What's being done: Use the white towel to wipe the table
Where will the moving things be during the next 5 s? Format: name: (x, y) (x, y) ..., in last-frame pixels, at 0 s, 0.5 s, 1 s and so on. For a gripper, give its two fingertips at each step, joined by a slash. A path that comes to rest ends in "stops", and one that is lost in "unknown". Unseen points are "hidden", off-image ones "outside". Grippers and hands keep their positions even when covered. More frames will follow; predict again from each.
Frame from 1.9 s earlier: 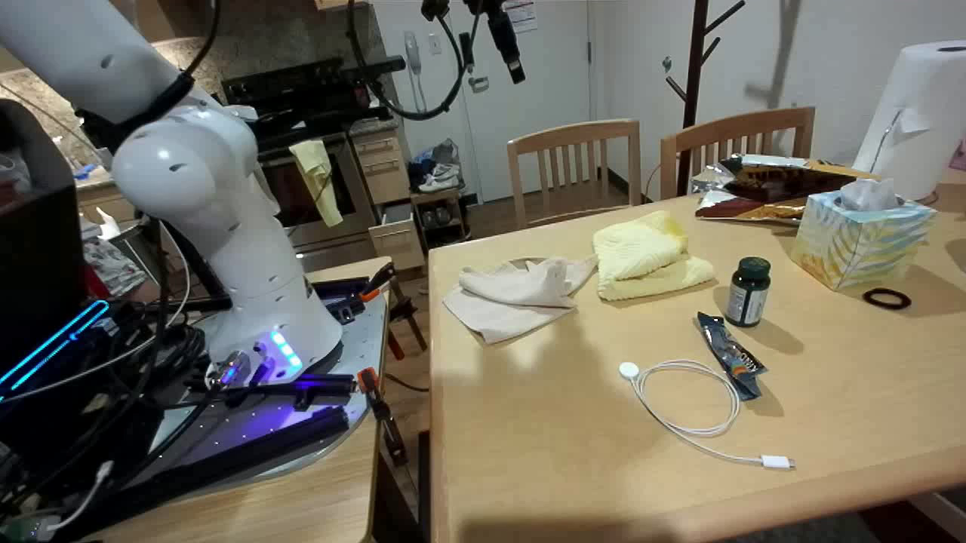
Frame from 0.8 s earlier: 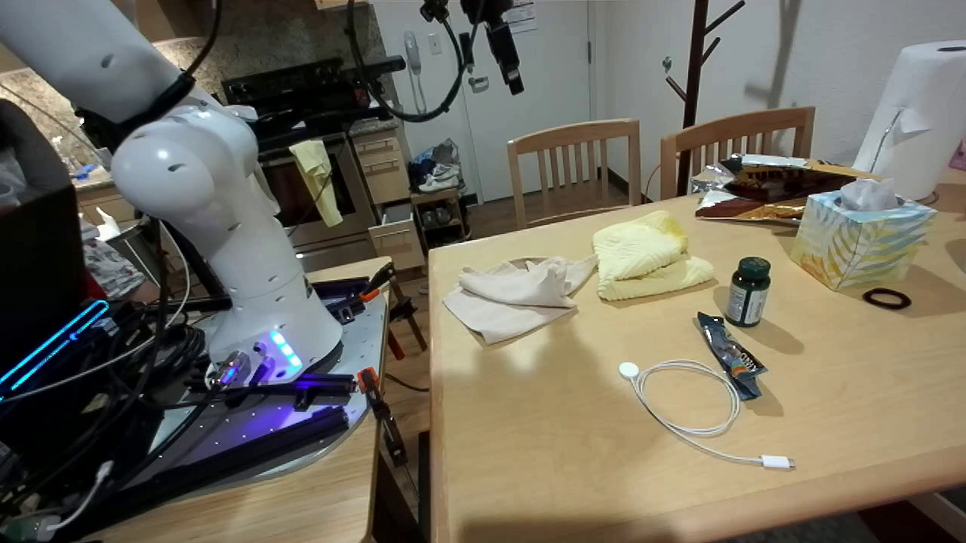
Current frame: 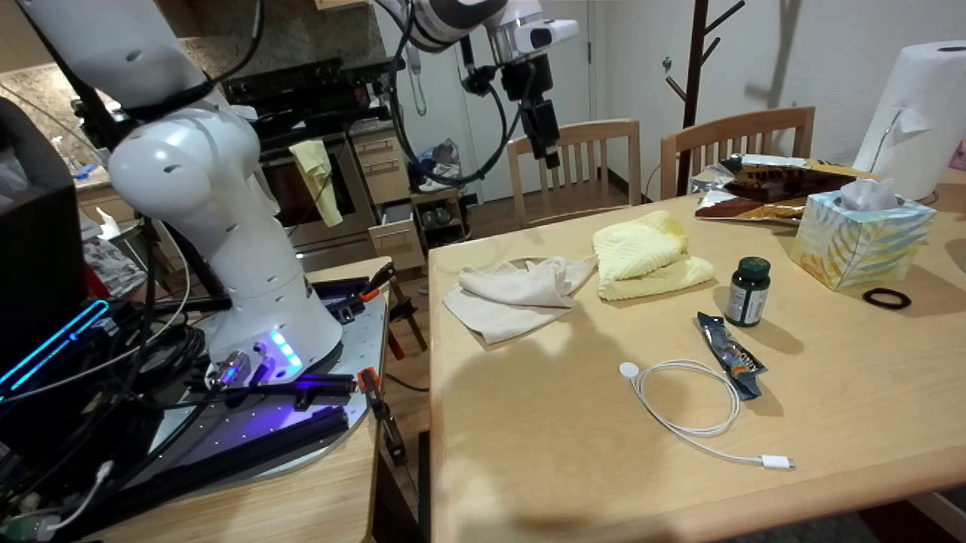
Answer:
white towel: (513, 296) (513, 296) (513, 296) (513, 296) (513, 296) (513, 294) (513, 293) (513, 291) (504, 287) (494, 287) (486, 288)
gripper: (553, 166)/(541, 158) (560, 187)/(546, 177) (566, 208)/(552, 196) (559, 246)/(547, 224) (539, 269)/(530, 245) (539, 279)/(530, 255) (539, 293)/(530, 275) (538, 288)/(535, 281) (526, 276)/(526, 276) (515, 272)/(515, 272) (503, 273)/(503, 273)

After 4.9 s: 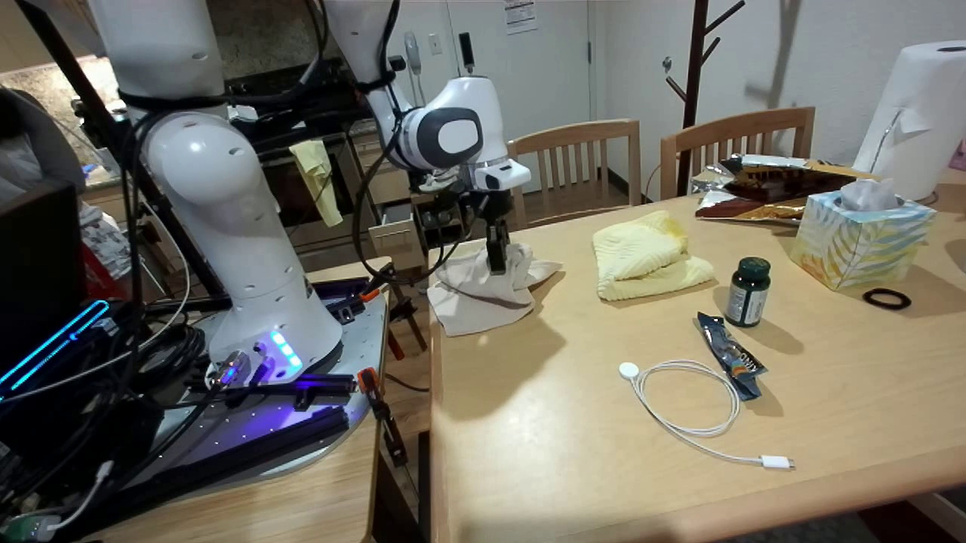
gripper: (504, 273)/(504, 273) (499, 267)/(499, 266) (495, 266)/(497, 256) (495, 264)/(497, 245) (504, 266)/(502, 246) (507, 270)/(506, 258) (507, 266)/(507, 266) (506, 273)/(505, 265) (503, 267)/(499, 251) (500, 245)/(492, 230) (498, 253)/(491, 237)

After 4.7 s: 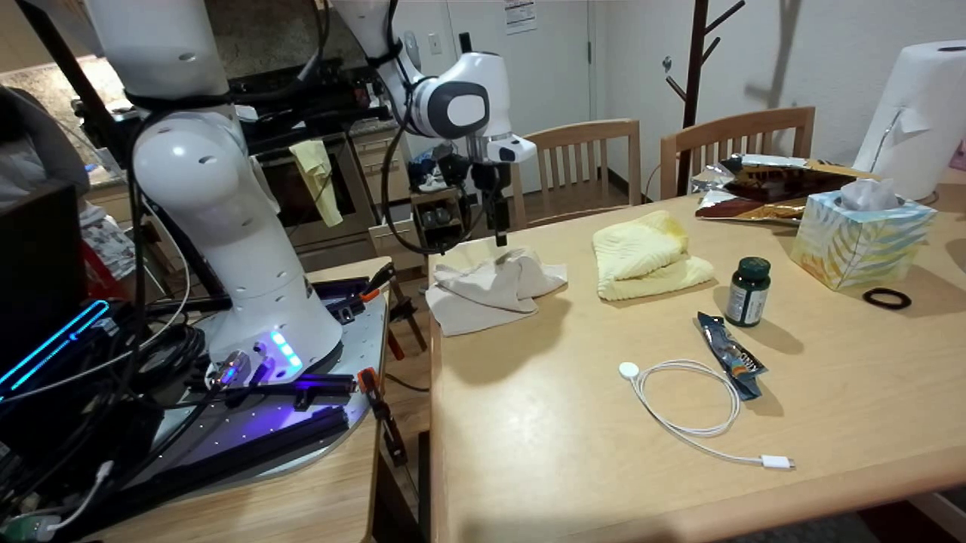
white towel: (489, 291) (489, 291) (489, 291) (491, 292) (494, 291) (494, 291) (494, 291) (497, 299) (498, 311) (499, 325) (499, 338)
gripper: (501, 245)/(493, 230) (500, 259)/(493, 243) (514, 270)/(508, 252) (513, 277)/(514, 259) (514, 273)/(515, 266) (515, 270)/(515, 269) (515, 271)/(515, 271) (520, 282)/(520, 281) (527, 294)/(527, 293) (535, 308)/(535, 307) (534, 331)/(534, 330)

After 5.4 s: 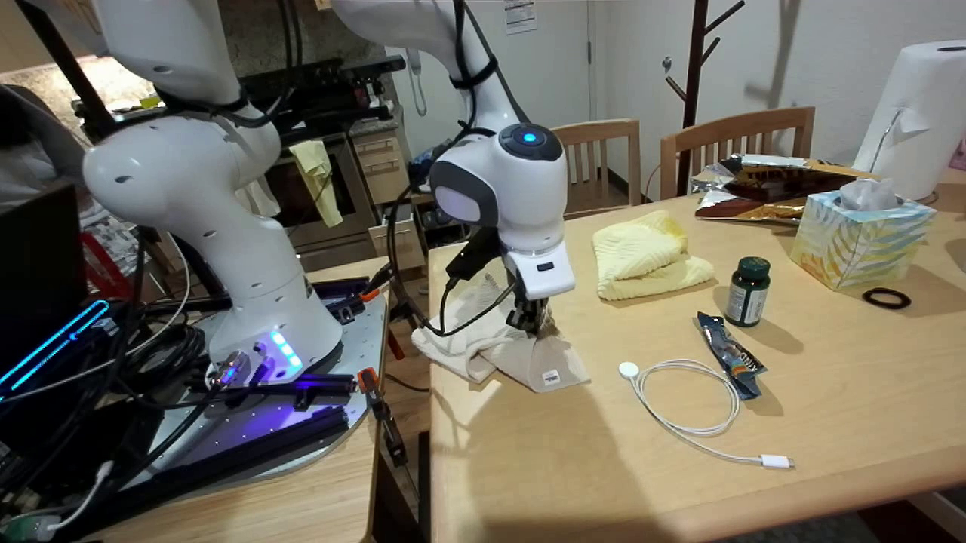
white towel: (498, 339) (485, 324) (481, 315) (484, 322) (491, 338) (490, 344) (489, 349) (493, 340) (500, 320) (507, 301) (510, 310)
gripper: (531, 330)/(532, 329) (514, 306)/(514, 306) (505, 293)/(505, 292) (503, 293)/(503, 293) (524, 319)/(524, 318) (531, 357)/(531, 356) (521, 350)/(521, 350) (516, 290)/(516, 290) (526, 261)/(526, 261) (527, 268)/(527, 268) (529, 291)/(528, 291)

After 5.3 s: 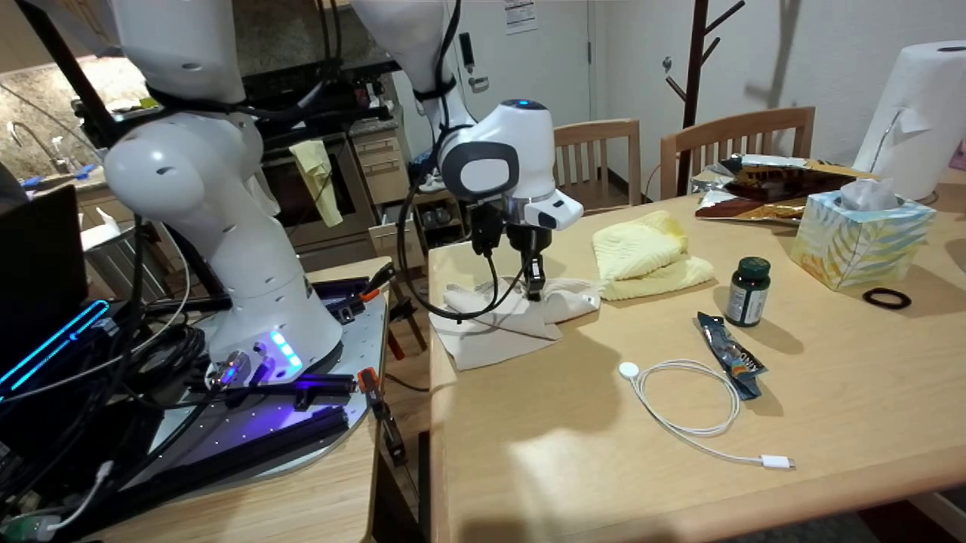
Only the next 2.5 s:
white towel: (510, 318) (510, 358) (506, 387) stops
gripper: (533, 300)/(533, 300) (537, 338)/(537, 338) (535, 370)/(535, 370) (542, 364)/(542, 356) (556, 334)/(553, 309) (536, 291)/(530, 262)

